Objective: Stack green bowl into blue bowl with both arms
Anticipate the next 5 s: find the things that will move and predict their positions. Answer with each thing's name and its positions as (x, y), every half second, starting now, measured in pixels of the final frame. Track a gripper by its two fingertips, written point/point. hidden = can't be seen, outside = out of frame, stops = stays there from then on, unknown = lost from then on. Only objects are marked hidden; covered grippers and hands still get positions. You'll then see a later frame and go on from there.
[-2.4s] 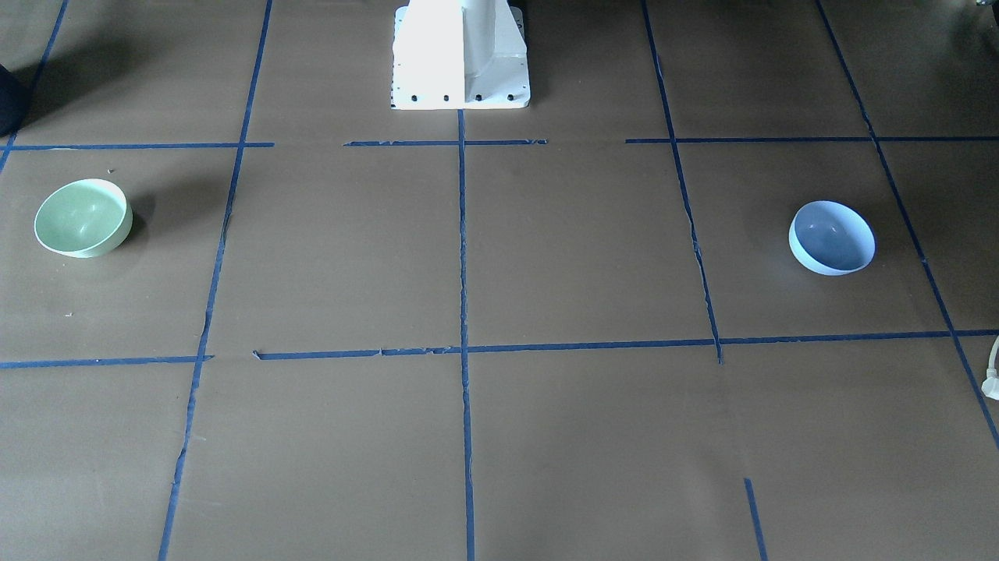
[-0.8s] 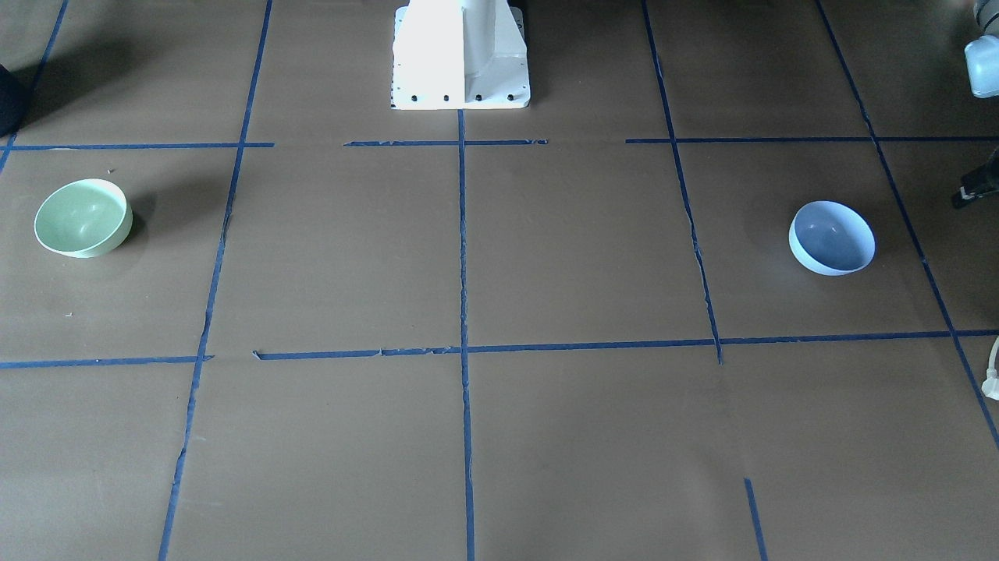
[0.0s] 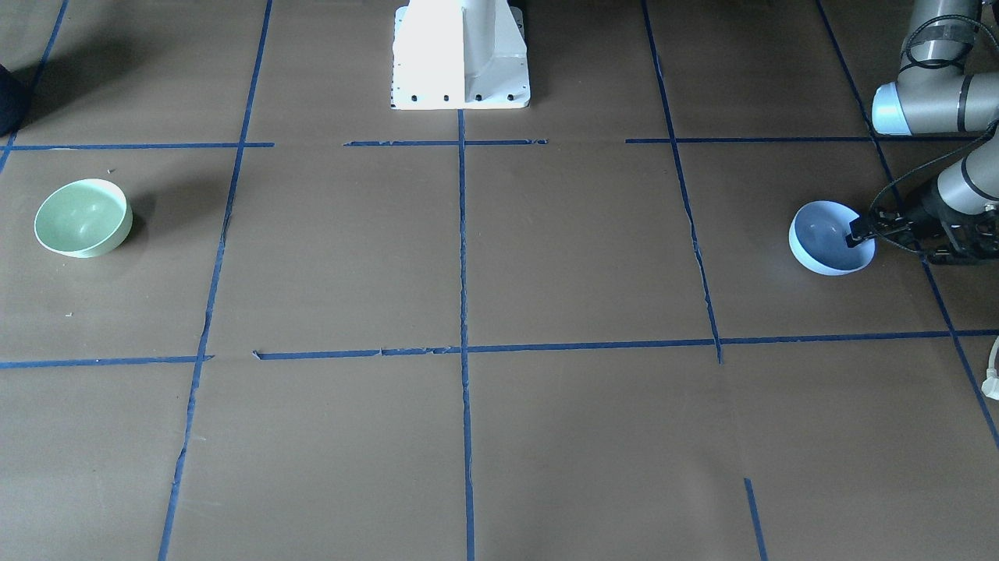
blue bowl: (830, 238) (713, 244) (596, 250) (481, 246) (468, 239) (459, 232) stops
green bowl: (83, 218) (83, 218) (83, 218) (83, 218) (83, 218) (83, 218) (83, 218) (83, 218) (83, 218) (83, 218) (158, 221)
robot's left gripper: (892, 243)/(846, 243) (851, 253)/(837, 252) (698, 271)/(696, 271) (517, 248)/(514, 248) (488, 234)/(485, 234) (498, 235)/(491, 235) (512, 227)/(468, 225) (526, 226)/(471, 221) (534, 232)/(479, 228) (538, 234)/(484, 230) (543, 233)/(487, 228)
robot's right gripper: outside outside outside outside outside outside outside outside (63, 231)/(10, 239) (74, 231)/(34, 237) (75, 235)/(72, 235)

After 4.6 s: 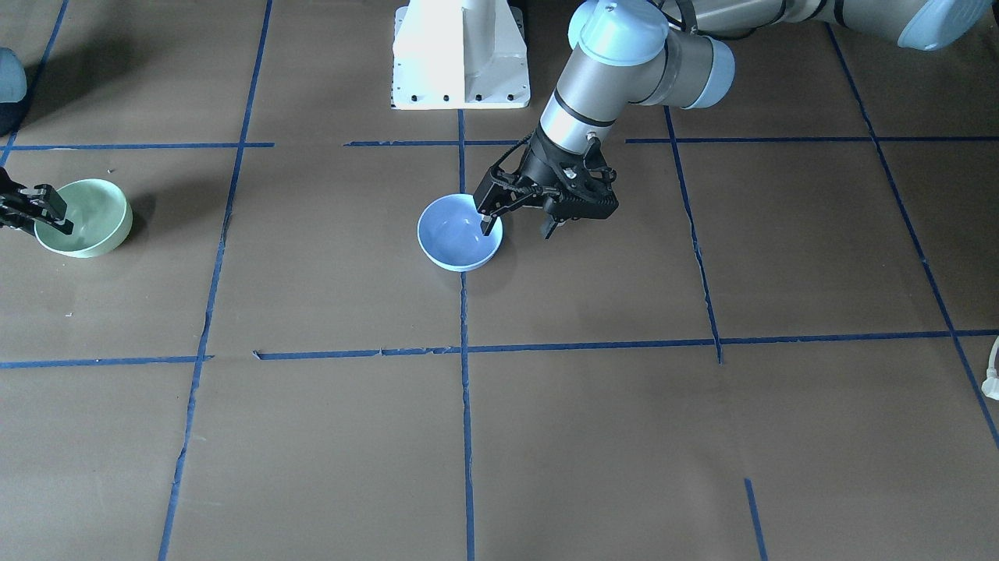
green bowl: (83, 218) (170, 221) (295, 221) (362, 220) (430, 219) (461, 223) stops
robot's left gripper: (539, 235)/(484, 231) (544, 231)/(487, 225) (555, 223)/(497, 215) (559, 224)/(501, 216) (559, 224)/(501, 216) (559, 224)/(501, 216) (560, 224)/(502, 216) (584, 230)/(530, 225) (692, 245)/(638, 240) (909, 257)/(845, 244) outside/(994, 219)
robot's right gripper: (72, 232)/(39, 237) (85, 234)/(82, 235) (280, 233)/(278, 234) (408, 212)/(405, 212) (426, 219)/(423, 219) (430, 228)/(427, 228) (446, 227)/(417, 228) (405, 222)/(357, 222) (204, 270)/(150, 271) outside outside

